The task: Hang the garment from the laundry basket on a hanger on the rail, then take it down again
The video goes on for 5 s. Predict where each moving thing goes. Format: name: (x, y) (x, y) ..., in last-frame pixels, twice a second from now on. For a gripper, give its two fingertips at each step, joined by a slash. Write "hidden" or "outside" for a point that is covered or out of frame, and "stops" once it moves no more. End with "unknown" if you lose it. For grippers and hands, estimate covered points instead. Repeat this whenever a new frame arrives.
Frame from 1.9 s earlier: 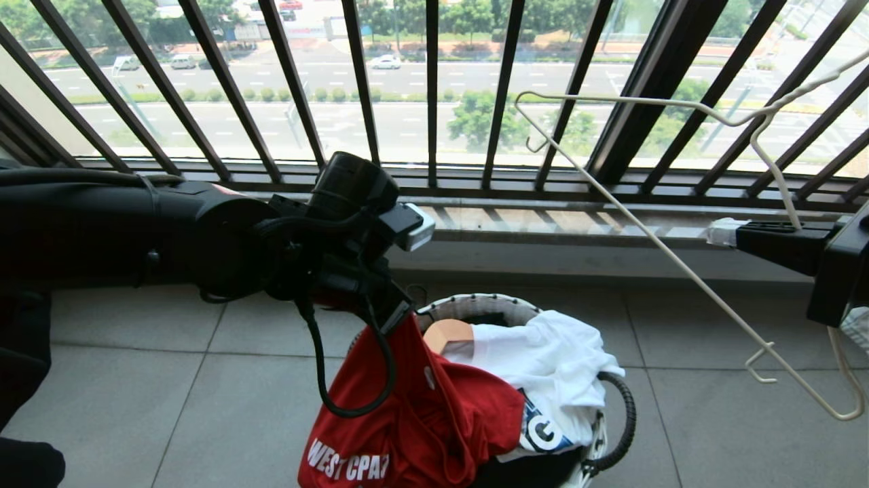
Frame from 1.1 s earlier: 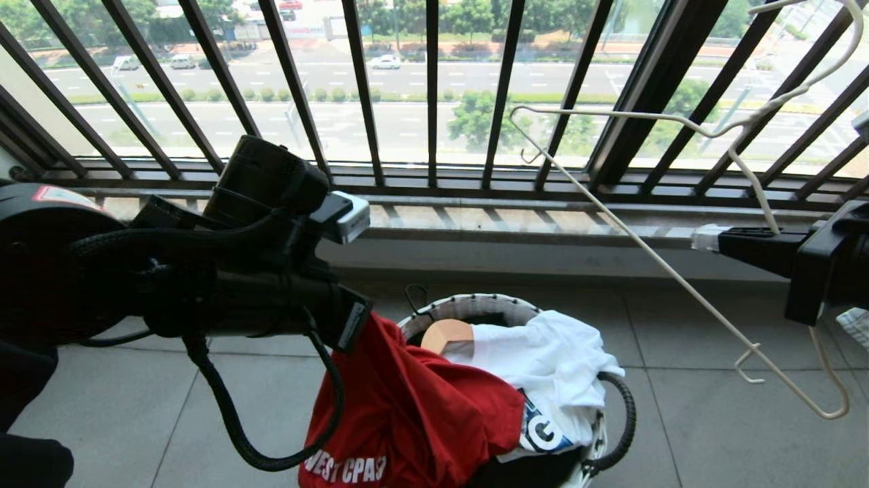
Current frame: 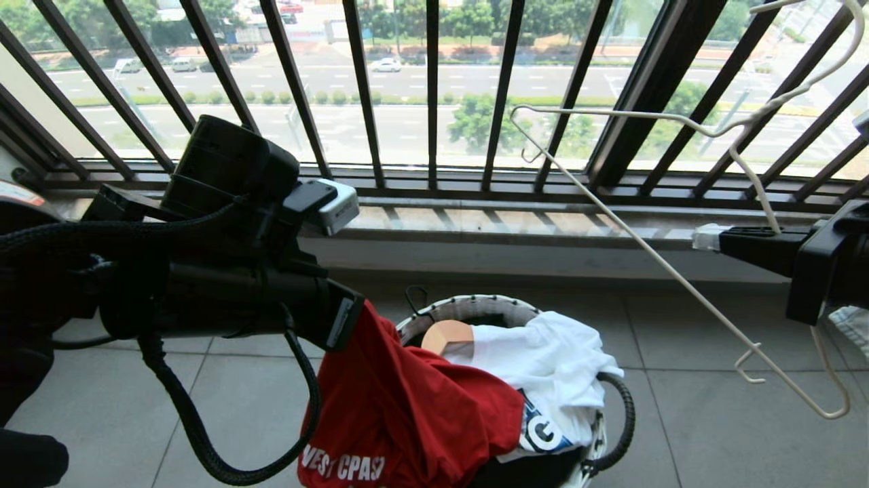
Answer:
red printed T-shirt: (396, 411) (401, 411) (402, 410) (402, 413) (404, 417) (406, 420) (405, 417) (402, 397) (401, 391) (406, 394) (409, 397)
cream wire hanger: (711, 202) (711, 203) (707, 209) (705, 210) (705, 210) (703, 211) (699, 229) (677, 305) (651, 345) (611, 367) (595, 366)
robot's left gripper: (360, 303)/(362, 304) (361, 299)/(363, 300) (365, 291)/(367, 292) (367, 293)/(369, 294) (367, 293)/(369, 294) (366, 294)/(369, 295) (367, 284)/(369, 285) (352, 253)/(355, 254) (350, 243)/(353, 243) (368, 248)/(370, 249) (382, 254)/(385, 255)
robot's right gripper: (699, 241)/(702, 240) (698, 244)/(701, 242) (694, 249)/(696, 247) (690, 252)/(692, 250) (690, 251)/(692, 249) (690, 251)/(692, 249) (688, 264)/(690, 262) (684, 327)/(686, 324) (668, 384)/(668, 380) (628, 401)/(628, 398) (615, 398)/(615, 395)

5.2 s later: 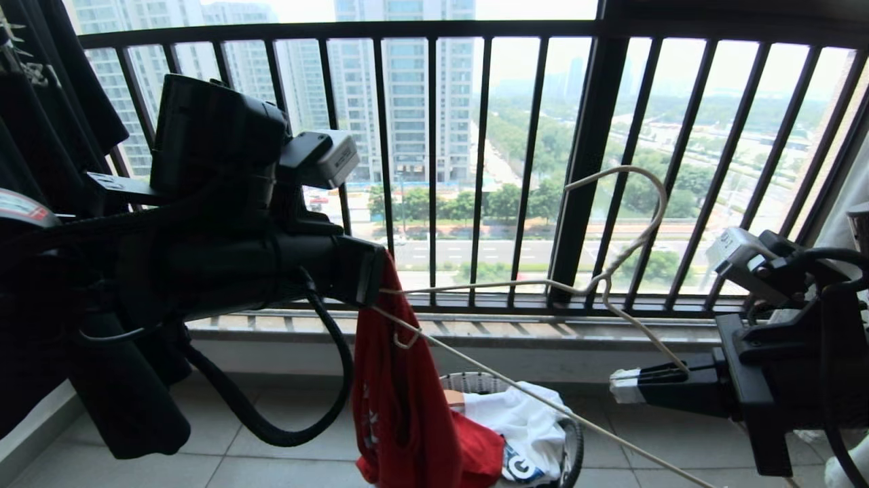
red printed T-shirt: (410, 399) (406, 397) (408, 396) (413, 401) (420, 406) (428, 395) (427, 382) (424, 382) (428, 379) (432, 377) (439, 370)
cream wire hanger: (593, 361) (593, 357) (587, 358) (582, 362) (582, 360) (598, 340) (610, 336) (609, 337) (617, 326) (625, 315) (629, 317)
robot's left gripper: (382, 254)/(384, 255) (368, 247)/(371, 248) (375, 250)/(378, 251) (397, 266)/(399, 267) (443, 297)/(446, 299) (449, 279)/(452, 280) (400, 216)/(403, 217) (429, 227)/(433, 228) (469, 248)/(473, 249) (497, 250)/(501, 250) (543, 217)/(547, 217)
robot's right gripper: (616, 391)/(617, 387) (620, 382)/(621, 379) (609, 380)/(609, 378) (607, 383)/(607, 380) (604, 383)/(605, 380) (621, 355)/(622, 353) (633, 357)/(634, 354) (624, 359)/(625, 357) (632, 339)/(633, 337) (640, 328)/(642, 326) (636, 335)/(637, 333)

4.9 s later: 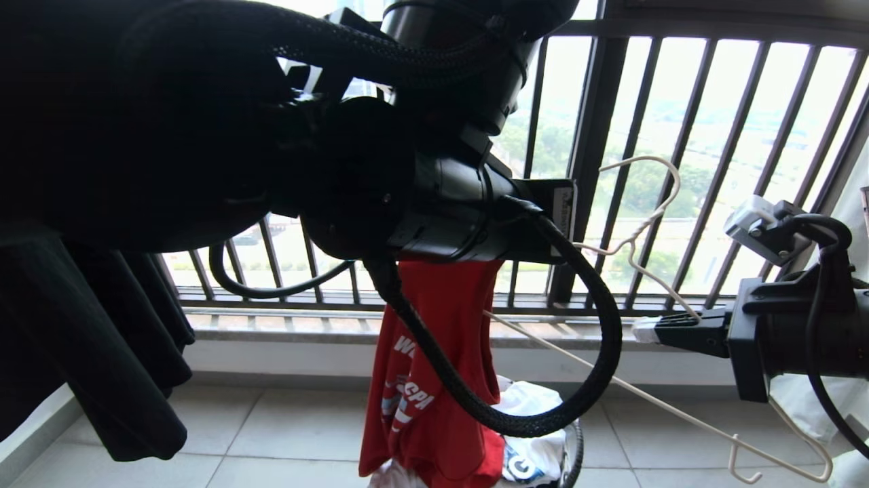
red printed T-shirt: (436, 370) (446, 369) (456, 368) (459, 359) (431, 348) (428, 349) (430, 353) (433, 348) (435, 344) (433, 350) (431, 352)
cream wire hanger: (631, 317) (624, 316) (618, 315) (619, 312) (619, 313) (620, 308) (621, 302) (625, 289) (630, 280) (634, 278) (636, 285)
robot's left gripper: (532, 225)/(536, 226) (573, 217)/(577, 217) (620, 221)/(626, 221) (510, 167)/(514, 167) (442, 140)/(446, 140) (421, 138)/(425, 138) (438, 148)/(442, 148) (441, 148)/(445, 148) (407, 124)/(411, 123) (429, 148)/(433, 148) (466, 163)/(470, 163)
robot's right gripper: (637, 333)/(638, 331) (626, 336)/(627, 334) (617, 336)/(618, 333) (619, 336)/(620, 334) (621, 338)/(622, 335) (623, 334)/(624, 332) (626, 325)/(627, 323) (634, 306)/(636, 304) (641, 300)/(643, 298) (645, 296)/(646, 294) (643, 305)/(645, 303)

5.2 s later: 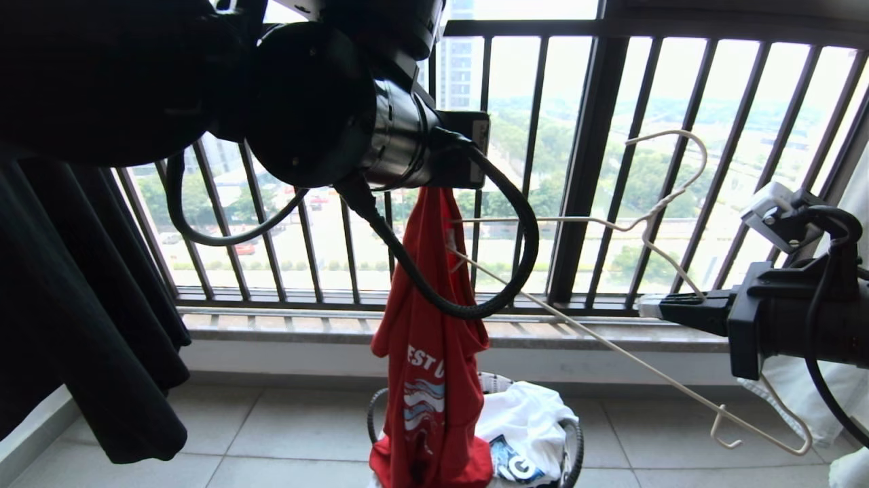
red printed T-shirt: (430, 352) (430, 351) (430, 355) (429, 358) (427, 360) (425, 363) (427, 360) (429, 361) (424, 359) (416, 354) (408, 349)
robot's left gripper: (446, 153)/(449, 153) (441, 149)/(444, 149) (474, 171)/(478, 172) (431, 144)/(434, 145) (418, 153)/(421, 154) (421, 164)/(425, 165) (456, 172)/(459, 173) (485, 180)/(488, 182) (446, 172)/(449, 173) (394, 155)/(397, 156) (383, 178)/(386, 180)
robot's right gripper: (642, 309)/(644, 307) (635, 320)/(636, 318) (638, 319)/(639, 317) (640, 320)/(641, 318) (640, 319)/(641, 317) (641, 315)/(643, 313) (641, 319)/(642, 317) (635, 330)/(636, 328) (633, 328)/(635, 326) (636, 329)/(637, 326) (637, 334)/(638, 332)

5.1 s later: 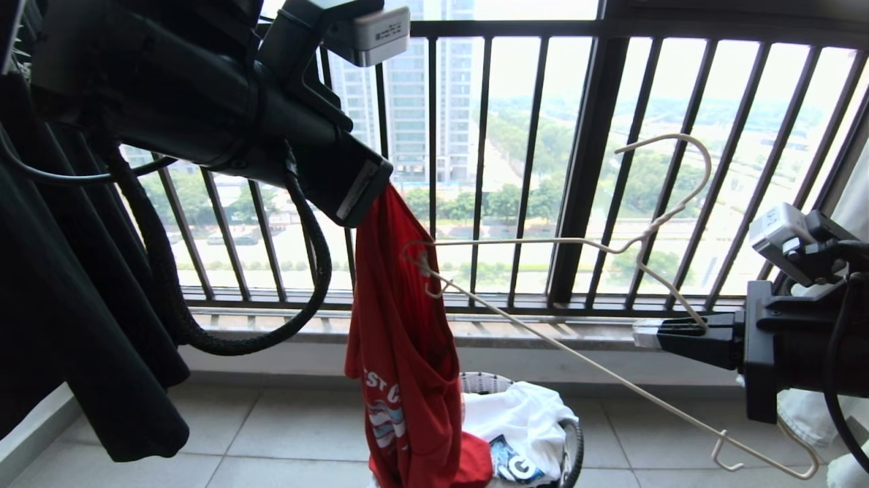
red printed T-shirt: (407, 348) (407, 349) (406, 350) (406, 351) (411, 355) (416, 359) (425, 364) (445, 369) (456, 368) (462, 364) (463, 356)
robot's left gripper: (381, 177)/(384, 179) (353, 173)/(356, 175) (373, 183)/(375, 185) (387, 186)/(389, 188) (394, 187)/(396, 189) (399, 193)/(401, 196) (441, 210)/(443, 213) (499, 225)/(502, 227) (553, 228)/(556, 231) (578, 223)/(581, 225) (541, 174)/(545, 176)
robot's right gripper: (638, 336)/(639, 333) (640, 346)/(641, 343) (636, 353)/(636, 350) (637, 353)/(638, 350) (638, 348)/(639, 345) (645, 342)/(647, 339) (642, 343)/(643, 340) (642, 334)/(643, 331) (637, 337)/(638, 334) (629, 325)/(631, 322) (629, 329)/(630, 326)

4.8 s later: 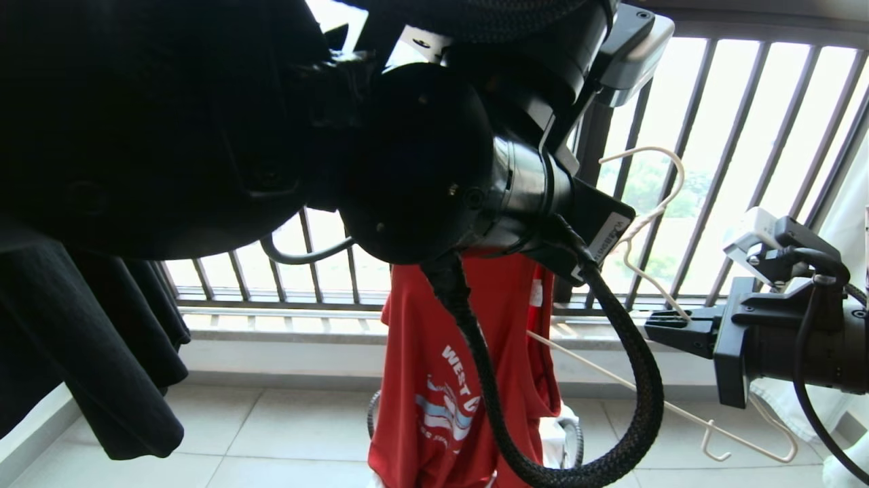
red printed T-shirt: (466, 362) (459, 347) (439, 334) (438, 333) (446, 333) (453, 338) (459, 333) (464, 335) (476, 342) (492, 347) (502, 352)
cream wire hanger: (623, 302) (621, 305) (622, 301) (626, 292) (631, 282) (629, 287) (619, 303) (611, 302) (604, 289) (597, 292) (599, 294)
robot's left gripper: (565, 204)/(569, 206) (494, 141)/(497, 143) (448, 112)/(452, 114) (454, 112)/(457, 114) (462, 112)/(465, 114) (497, 123)/(500, 125) (501, 123)/(504, 125) (541, 148)/(544, 150) (582, 175)/(586, 177) (622, 178)/(626, 180) (666, 192)/(670, 194)
robot's right gripper: (629, 327)/(630, 325) (629, 330)/(630, 327) (630, 329)/(631, 326) (634, 319)/(635, 317) (642, 305)/(643, 303) (640, 308)/(641, 306) (621, 331)/(622, 328) (617, 325)/(618, 323) (606, 307)/(608, 305) (598, 311)/(599, 309) (599, 310)/(600, 308)

